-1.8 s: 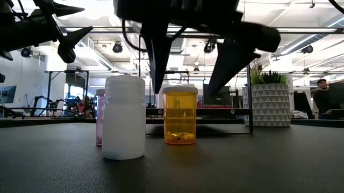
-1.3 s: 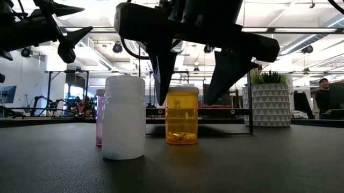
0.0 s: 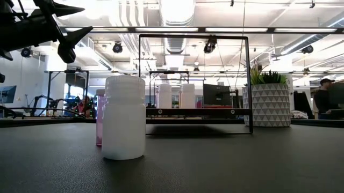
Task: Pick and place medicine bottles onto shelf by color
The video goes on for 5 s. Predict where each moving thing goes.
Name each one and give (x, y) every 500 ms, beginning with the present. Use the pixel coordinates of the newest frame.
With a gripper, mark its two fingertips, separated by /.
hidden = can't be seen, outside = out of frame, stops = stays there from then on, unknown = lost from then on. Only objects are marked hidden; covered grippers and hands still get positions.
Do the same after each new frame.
orange pill bottle: hidden hidden hidden (207, 41) (206, 74) (204, 92) (203, 97) stops
right gripper: outside outside outside (202, 33)/(216, 34) (200, 68)/(213, 69) (197, 88)/(211, 87) (196, 93)/(211, 93) (197, 96)/(211, 95) (196, 95)/(213, 95) (192, 76)/(217, 80) (193, 20)/(217, 32)

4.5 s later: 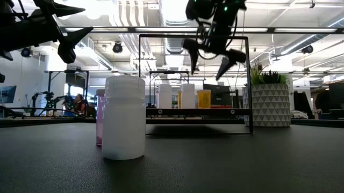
right gripper: (192, 76)/(217, 80) (193, 20)/(217, 32) (211, 6)/(236, 22) (188, 5)/(221, 25) (139, 14)/(182, 37) (90, 22)/(143, 50) (78, 79)/(136, 79) (76, 98)/(138, 99) (83, 104)/(137, 104) (92, 106)/(128, 105) (94, 107)/(126, 105)

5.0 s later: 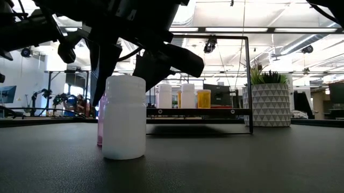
pink pill bottle: (110, 117) (109, 117) (110, 117) (107, 115) (94, 90) (81, 104) (76, 131) stops
right gripper: (94, 107)/(126, 105) (98, 99)/(126, 97) (101, 101)/(124, 99) (100, 100)/(119, 98) (91, 72)/(108, 75) outside outside (93, 15)/(157, 42) (88, 61)/(165, 89) (89, 92)/(158, 108) (95, 99)/(153, 112)

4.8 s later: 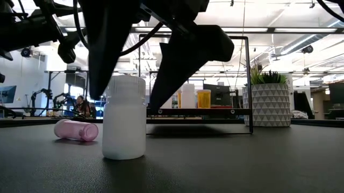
white medicine bottle: (124, 117) hidden hidden hidden (198, 27) (205, 72) (214, 89) (214, 93) (215, 96) stops
right gripper: (95, 99)/(153, 112) outside outside outside outside (197, 67)/(211, 66) (206, 84)/(220, 85) (205, 88)/(222, 89) (202, 81)/(221, 84) (193, 47)/(214, 51) outside

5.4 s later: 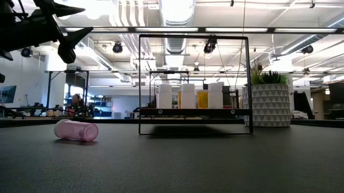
pink pill bottle: (76, 130) (76, 130) (76, 130) (76, 130) (76, 130) (76, 130) (76, 130) (76, 130) (78, 130) (98, 97) (166, 38)
right gripper: outside outside outside (120, 3)/(149, 25) (88, 20)/(125, 46) (64, 77)/(107, 86) (60, 113)/(101, 112) (60, 131)/(101, 129) (69, 137)/(97, 134) (99, 101)/(115, 101) outside

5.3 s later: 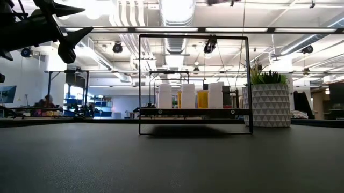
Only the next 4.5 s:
pink pill bottle: (221, 0) (287, 34) (311, 99) (323, 118) (328, 126) stops
right gripper: outside (293, 32)/(299, 35) (316, 98)/(321, 99) (331, 120)/(331, 119) outside outside outside (319, 127)/(311, 119) (325, 133)/(316, 126) (328, 136)/(321, 130)

